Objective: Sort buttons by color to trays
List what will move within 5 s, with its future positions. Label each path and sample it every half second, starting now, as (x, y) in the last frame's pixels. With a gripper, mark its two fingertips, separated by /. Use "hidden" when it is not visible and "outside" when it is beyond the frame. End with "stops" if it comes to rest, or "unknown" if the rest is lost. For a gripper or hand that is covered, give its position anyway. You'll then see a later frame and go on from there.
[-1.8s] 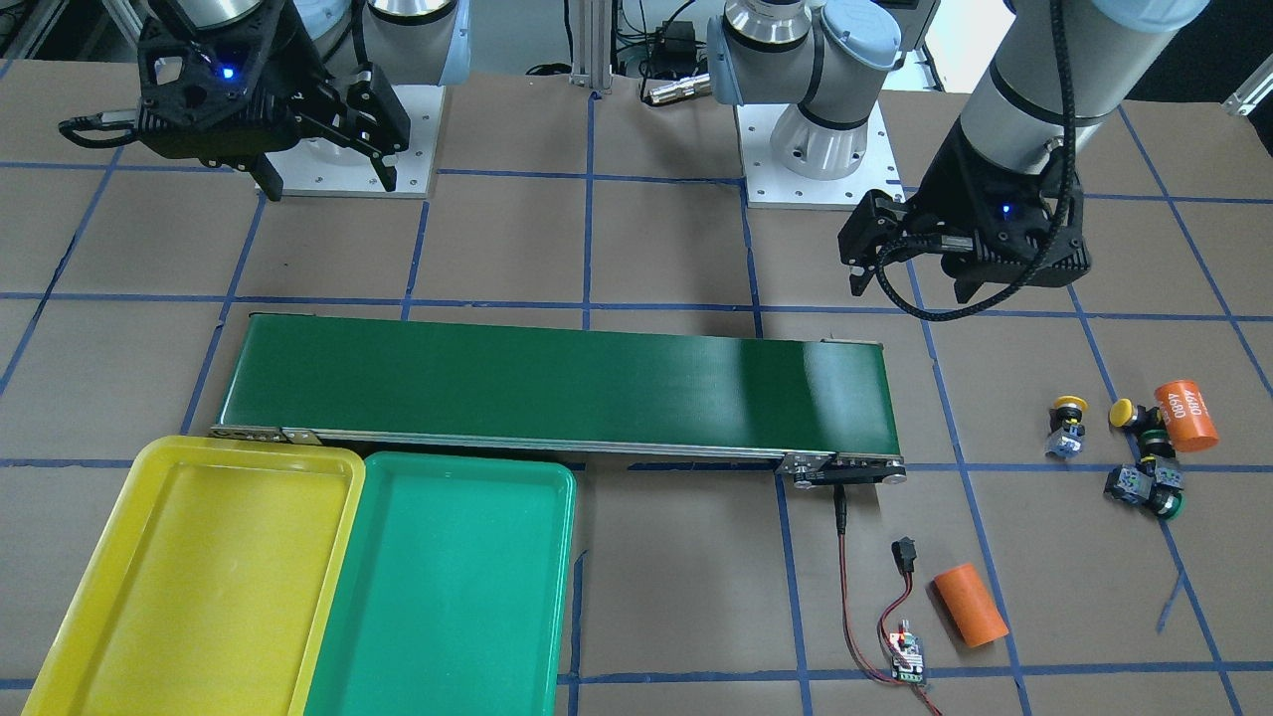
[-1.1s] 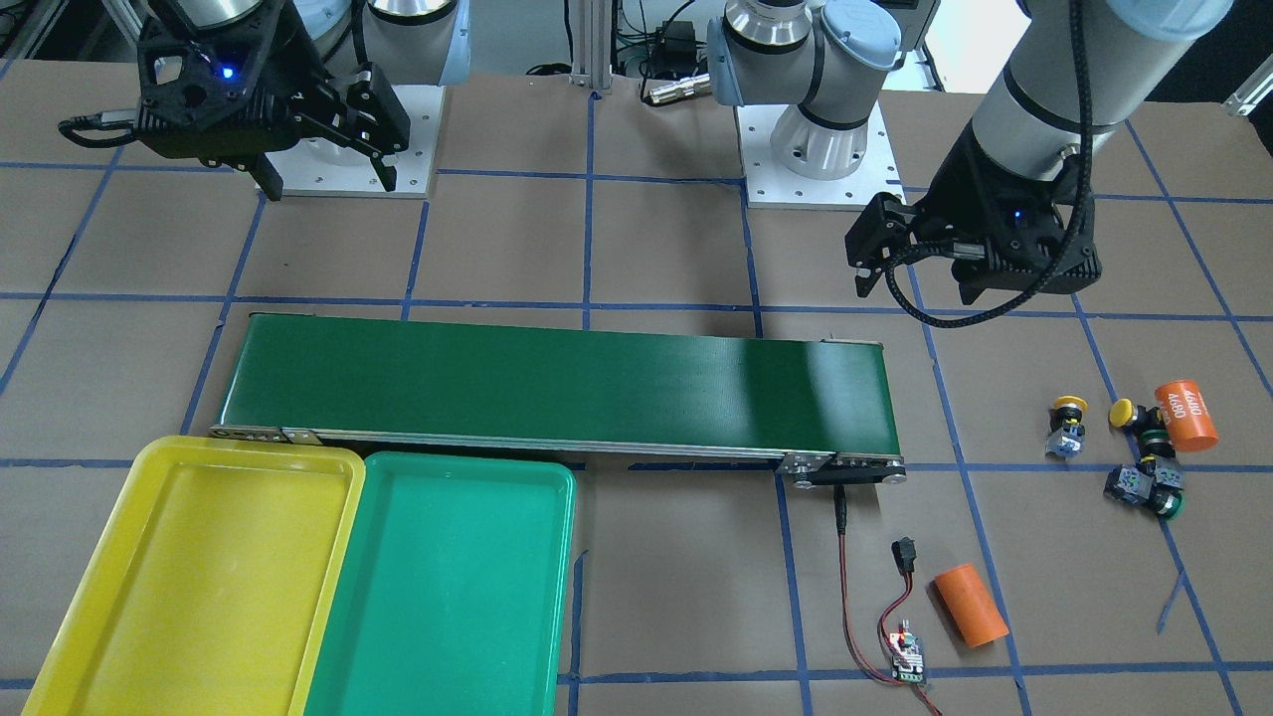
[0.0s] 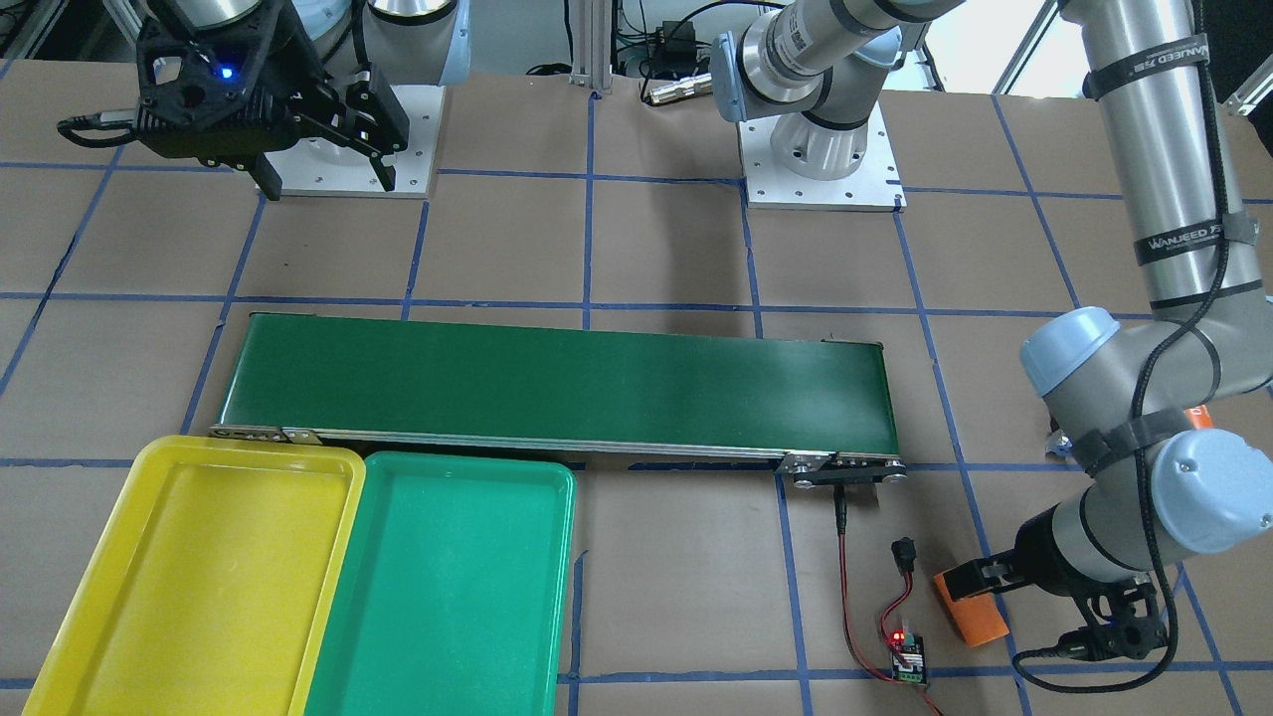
plain orange cylinder: (969, 605) (969, 605) (966, 599) (936, 535) (906, 471) (875, 428) (844, 398) (813, 367) (800, 367) (789, 369) (778, 373)
robot's left gripper: (1023, 574)/(952, 588) (1004, 602)/(937, 616) (976, 603)/(939, 612) (983, 572)/(967, 573) (921, 480)/(906, 473) (843, 411)/(834, 399) (805, 379)/(801, 366) (796, 386)/(792, 373) (788, 390)/(783, 370) (786, 390)/(777, 356) (788, 397)/(774, 346)

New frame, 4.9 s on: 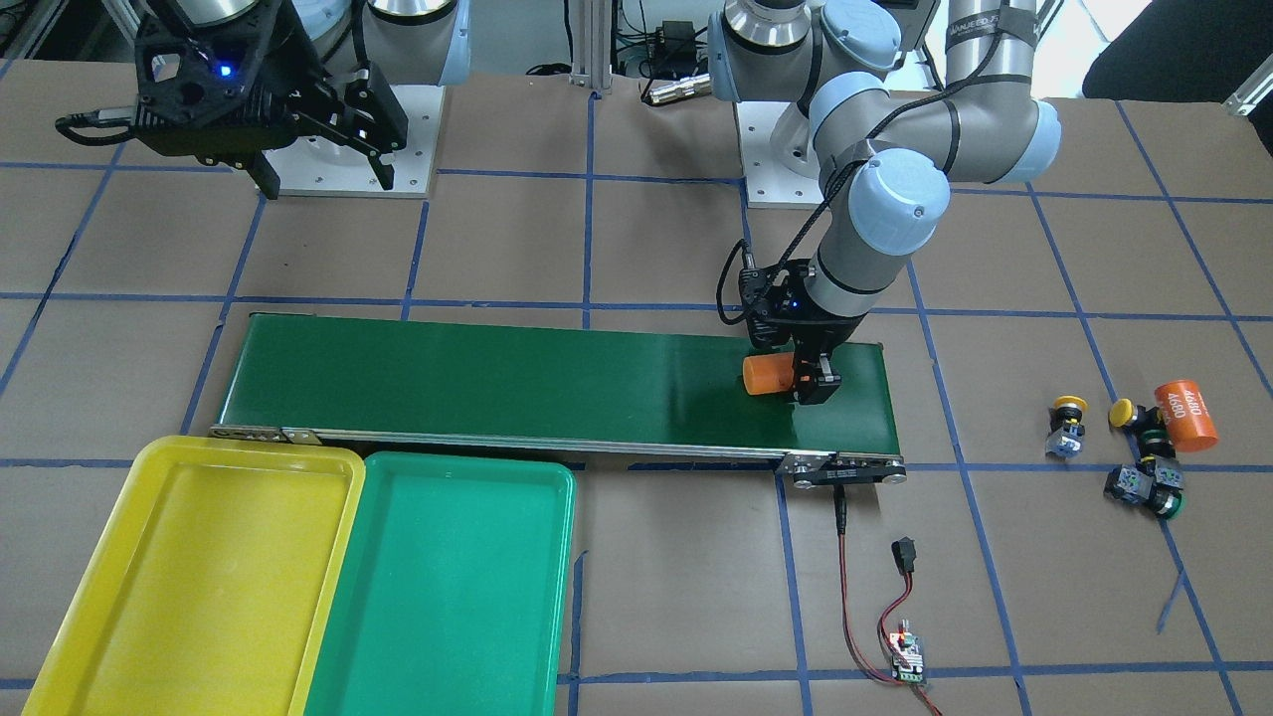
plain orange cylinder: (780, 372) (771, 378) (762, 384) (745, 381) (729, 379) (715, 378) (701, 378) (687, 378) (674, 378) (661, 378) (648, 377)
orange cylinder marked 4680: (1186, 414) (1186, 414) (1186, 414) (1186, 414) (1186, 414) (1186, 414) (1187, 415) (1189, 418) (1192, 421) (1195, 424) (1079, 416)
robot's left gripper: (787, 394)/(775, 349) (818, 397)/(794, 336) (995, 400)/(937, 347) (1126, 406)/(1044, 375) (1220, 400)/(1140, 399) (1219, 391)/(1154, 401) (1206, 397)/(1147, 408) (1206, 412)/(1162, 420) (1202, 417)/(1169, 422) (1202, 418)/(1168, 425) (1105, 441)/(1076, 458)

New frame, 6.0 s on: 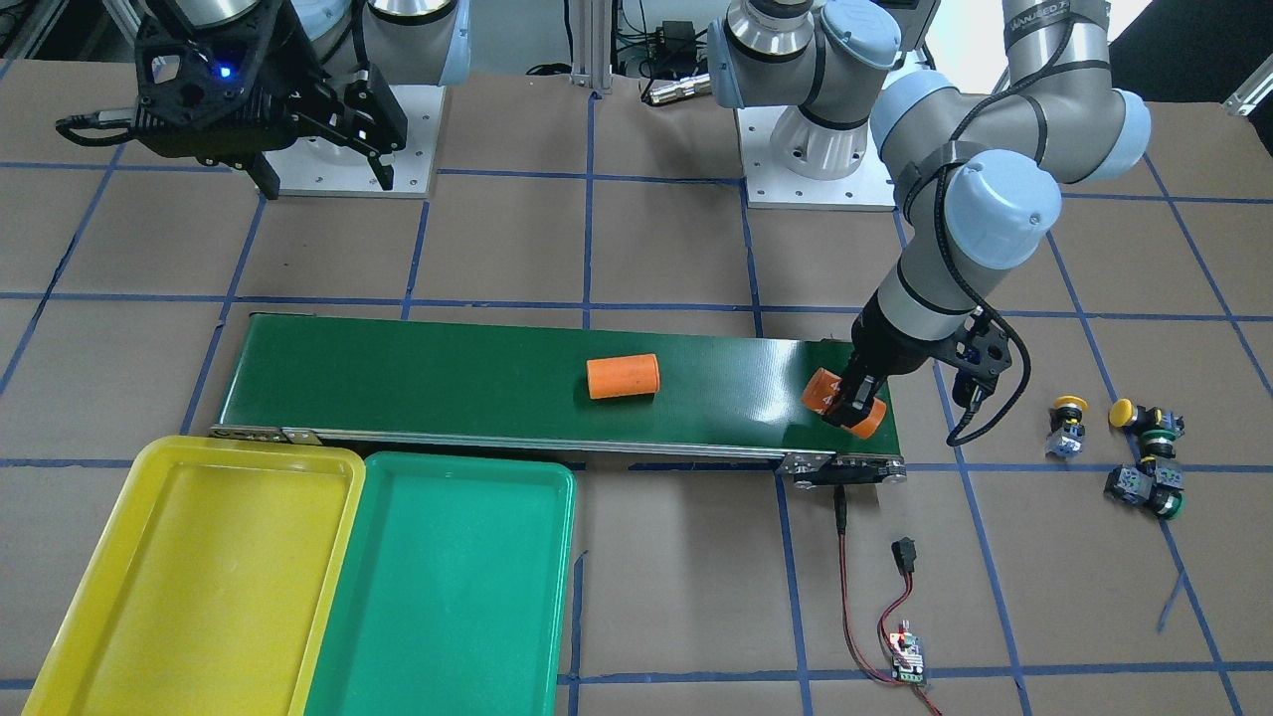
plain orange cylinder: (623, 376) (608, 376) (596, 375) (583, 374) (570, 374) (555, 373) (539, 372) (524, 371) (508, 370) (493, 370) (478, 369)
orange cylinder marked 4680: (843, 402) (834, 382) (820, 384) (806, 389) (791, 392) (775, 392) (760, 392) (745, 391) (729, 390) (714, 388) (699, 387)
yellow push button: (1066, 426) (1066, 426) (1066, 426) (1066, 426) (1066, 426) (1066, 426) (1066, 426) (1066, 426) (1066, 426) (1068, 426) (1012, 421)
robot's left gripper: (843, 388)/(830, 419) (835, 366)/(823, 397) (836, 360)/(820, 402) (923, 348)/(885, 399) (1080, 368)/(1021, 398) (1130, 406)/(1057, 407) (1106, 437)/(1037, 418) (1103, 442)/(1041, 418) (1077, 445)/(1039, 431) (1069, 448)/(1045, 439) (1011, 449)/(984, 439)

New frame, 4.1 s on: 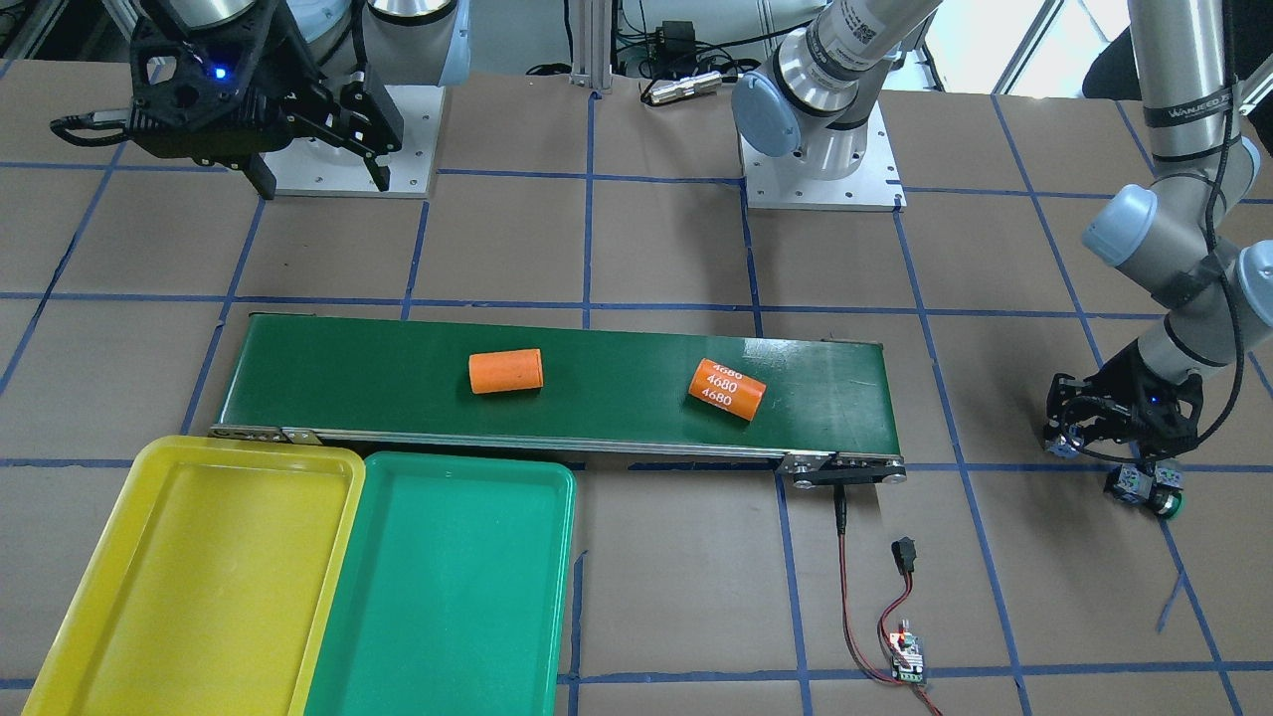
plain orange cylinder: (505, 370) (491, 370) (475, 369) (459, 369) (443, 368) (427, 367) (412, 366) (397, 366) (383, 365) (368, 364) (354, 363)
orange cylinder marked 4680: (726, 390) (711, 388) (696, 387) (681, 385) (666, 384) (651, 384) (637, 383) (622, 382) (607, 381) (593, 380) (579, 379)
yellow push button: (1066, 426) (1068, 426) (997, 420) (919, 414) (841, 408) (821, 404) (807, 401) (789, 400) (775, 399) (760, 398) (746, 398)
robot's left gripper: (1071, 445)/(1041, 434) (1068, 450)/(1043, 439) (990, 447)/(963, 439) (882, 435)/(856, 433) (840, 425)/(815, 423) (837, 411)/(809, 409) (866, 404)/(801, 402) (934, 402)/(861, 408) (1087, 421)/(1024, 442) (1160, 446)/(1106, 472) (1167, 454)/(1132, 494)
robot's right gripper: (379, 187)/(275, 195) (380, 187)/(276, 195) (380, 187)/(276, 195) (379, 188)/(275, 196) (380, 195)/(277, 204) (375, 229)/(274, 232) (373, 268)/(278, 270) (383, 280)/(296, 294) (365, 291)/(288, 331) (321, 319)/(264, 377) (324, 325)/(288, 387)

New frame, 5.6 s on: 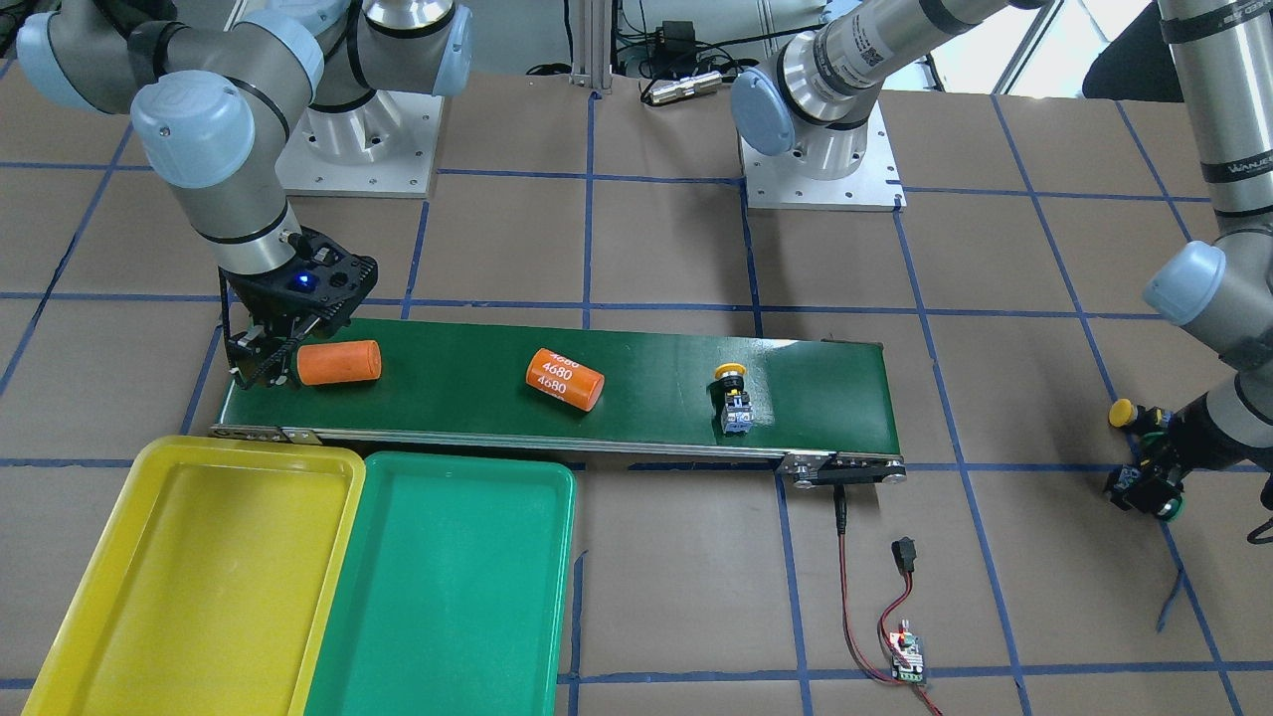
plain orange cylinder: (338, 362) (323, 361) (308, 361) (292, 360) (278, 359) (264, 358) (250, 356) (217, 373) (176, 396) (145, 414) (145, 414)
orange cylinder marked 4680: (565, 378) (550, 377) (534, 376) (519, 376) (506, 376) (492, 375) (477, 374) (463, 373) (448, 372) (434, 372) (418, 371)
yellow push button: (732, 398) (717, 397) (701, 396) (687, 396) (674, 396) (661, 395) (648, 394) (634, 393) (619, 392) (605, 392) (589, 391)
green push button: (1144, 491) (1146, 494) (1148, 497) (1132, 490) (1068, 457) (994, 426) (904, 399) (863, 394) (840, 397) (820, 400) (806, 400)
robot's left gripper: (1139, 464)/(1115, 505) (1123, 477)/(1112, 499) (1135, 467)/(1115, 506) (1125, 476)/(1111, 500) (1081, 450)/(1064, 468) (978, 402)/(953, 414) (897, 387)/(868, 391) (860, 383)/(831, 386) (876, 380)/(829, 385) (1033, 384)/(972, 403) (1176, 436)/(1114, 455)
robot's right gripper: (344, 327)/(292, 383) (367, 325)/(292, 360) (399, 329)/(320, 341) stops

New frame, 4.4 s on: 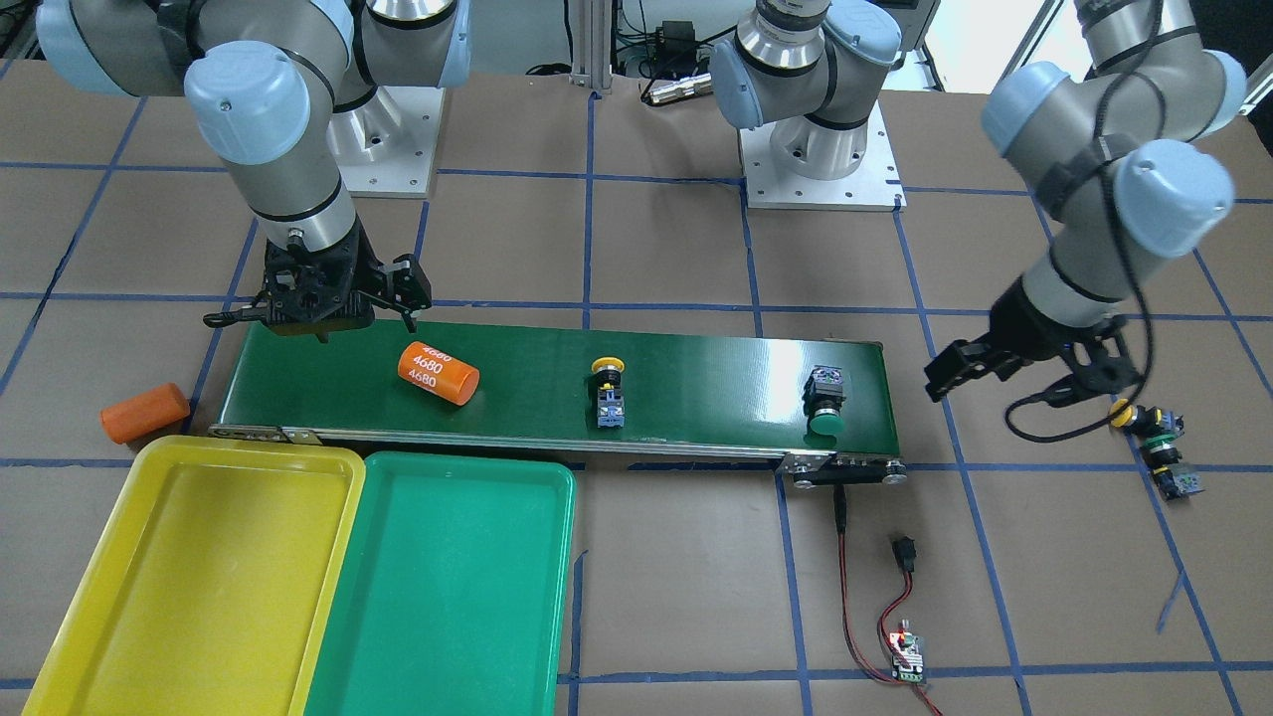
orange cylinder marked 4680: (438, 372) (422, 371) (407, 370) (392, 370) (377, 370) (363, 369) (348, 369) (334, 368) (319, 367) (304, 366) (291, 366)
yellow push button: (609, 392) (593, 391) (578, 390) (564, 390) (550, 390) (536, 389) (521, 388) (507, 388) (493, 387) (479, 386) (465, 386)
green push button: (824, 400) (810, 400) (796, 400) (782, 399) (769, 398) (755, 397) (740, 396) (726, 396) (712, 395) (698, 394) (684, 394)
green push button: (1170, 467) (1170, 467) (1170, 467) (1170, 467) (1170, 467) (1135, 459) (1096, 449) (1049, 439) (966, 424) (882, 408) (828, 399)
robot's left gripper: (987, 377)/(925, 395) (1146, 422)/(1085, 442) (1216, 459)/(1157, 474) (1224, 469)/(1161, 479) (1203, 472)/(1147, 483) (1174, 469)/(1149, 475) (1163, 460)/(1137, 468) (1035, 445)/(1006, 448) (894, 416)/(865, 416) (861, 406)/(832, 406) (904, 407)/(842, 410)

